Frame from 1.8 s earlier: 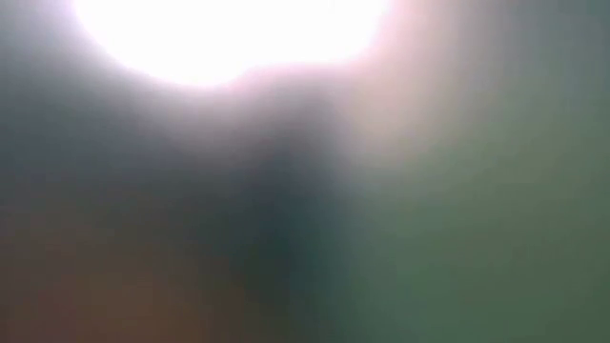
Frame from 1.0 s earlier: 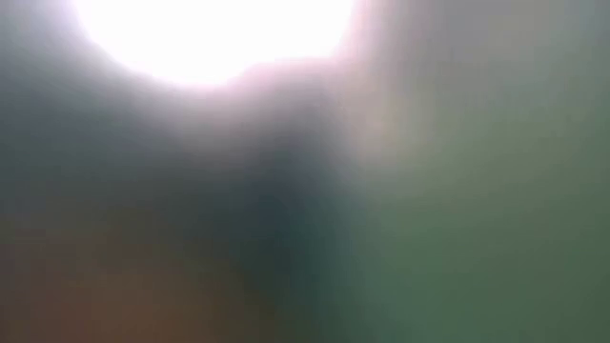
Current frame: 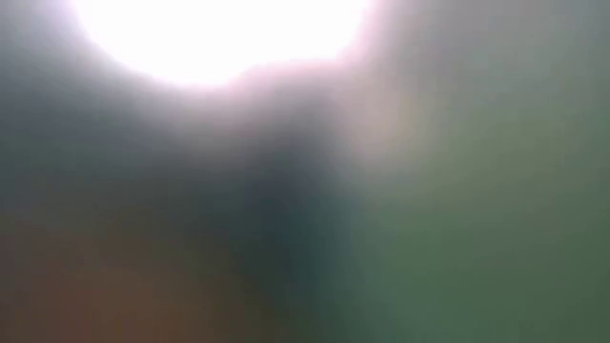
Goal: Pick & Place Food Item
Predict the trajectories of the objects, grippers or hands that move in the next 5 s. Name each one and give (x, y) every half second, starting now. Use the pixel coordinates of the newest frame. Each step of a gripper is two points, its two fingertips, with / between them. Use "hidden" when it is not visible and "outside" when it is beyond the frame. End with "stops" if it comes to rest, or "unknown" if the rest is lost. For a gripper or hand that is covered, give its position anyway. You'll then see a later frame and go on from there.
robot's right gripper: (401, 170)/(404, 168) (412, 196)/(405, 192) (417, 225)/(410, 220) (408, 232)/(400, 228) (406, 241)/(399, 238) (406, 241)/(400, 240) (403, 241)/(402, 241) (392, 229)/(392, 229) (374, 189)/(374, 189) (370, 139)/(370, 139) (386, 106)/(387, 107)

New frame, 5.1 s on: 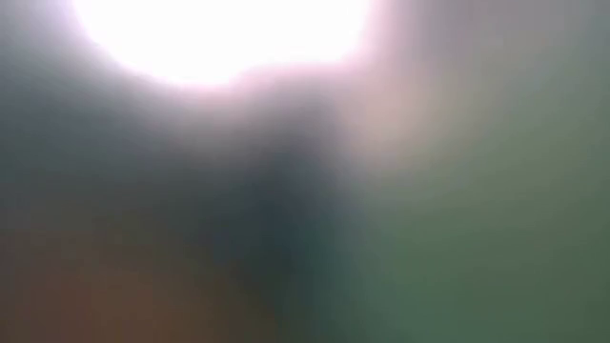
robot's right gripper: (393, 101)/(394, 102) (469, 103)/(470, 104) (545, 193)/(547, 195) (554, 222)/(556, 224) (529, 224)/(566, 242) (520, 200)/(553, 219) (490, 162)/(512, 173) (459, 144)/(471, 150) (432, 150)/(437, 152) (415, 162)/(420, 162) (413, 168)/(416, 168)

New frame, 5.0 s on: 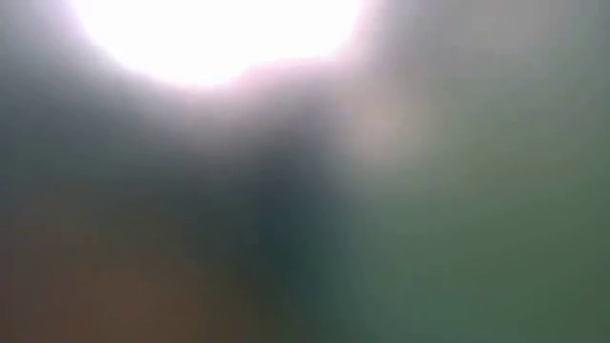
robot's left gripper: (165, 104)/(148, 109) (165, 104)/(148, 109) (165, 104)/(147, 108) (165, 104)/(147, 108) (165, 104)/(147, 109) (169, 104)/(158, 107) (168, 108)/(165, 112) stops
robot's right gripper: (413, 168)/(416, 168) (348, 164)/(350, 166) (347, 165)/(348, 167) (427, 178)/(429, 179) (439, 199)/(442, 199) (435, 205)/(439, 206) (429, 202)/(434, 203) (435, 225)/(443, 222) (426, 227)/(432, 224) (431, 240)/(436, 239) (430, 242)/(435, 241)

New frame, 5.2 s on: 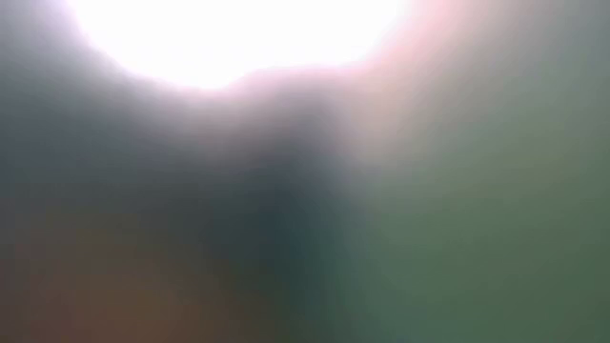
robot's right gripper: (430, 242)/(436, 241) (432, 242)/(433, 241) (433, 242)/(433, 242) (429, 231)/(429, 231) (417, 201)/(417, 201) (410, 173)/(410, 173) (412, 192)/(412, 192) (415, 166)/(415, 166) (438, 130)/(438, 130) (499, 122)/(499, 122) (605, 160)/(605, 160)

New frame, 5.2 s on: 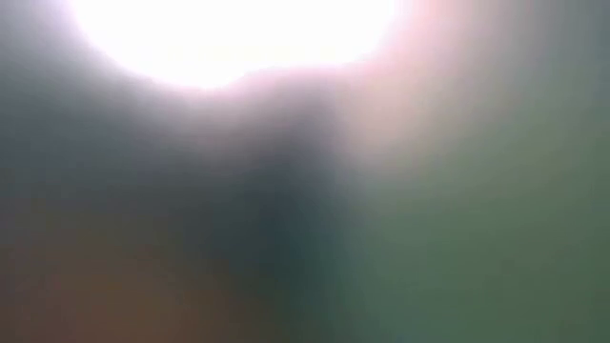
robot's right gripper: outside outside outside (439, 80)/(448, 102) (359, 35)/(362, 49) (327, 47)/(326, 57) (329, 108)/(329, 112) (364, 135)/(363, 137) (410, 144)/(407, 147) (423, 144)/(421, 146) (441, 136)/(438, 138)

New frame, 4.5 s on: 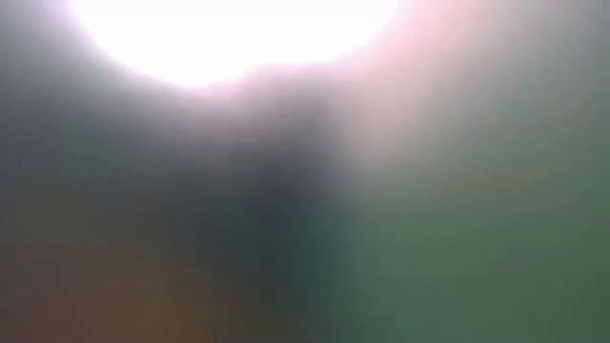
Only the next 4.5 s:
robot's right gripper: (423, 144)/(421, 146) (441, 136)/(438, 138) (446, 117)/(442, 120) (445, 122)/(441, 125) stops

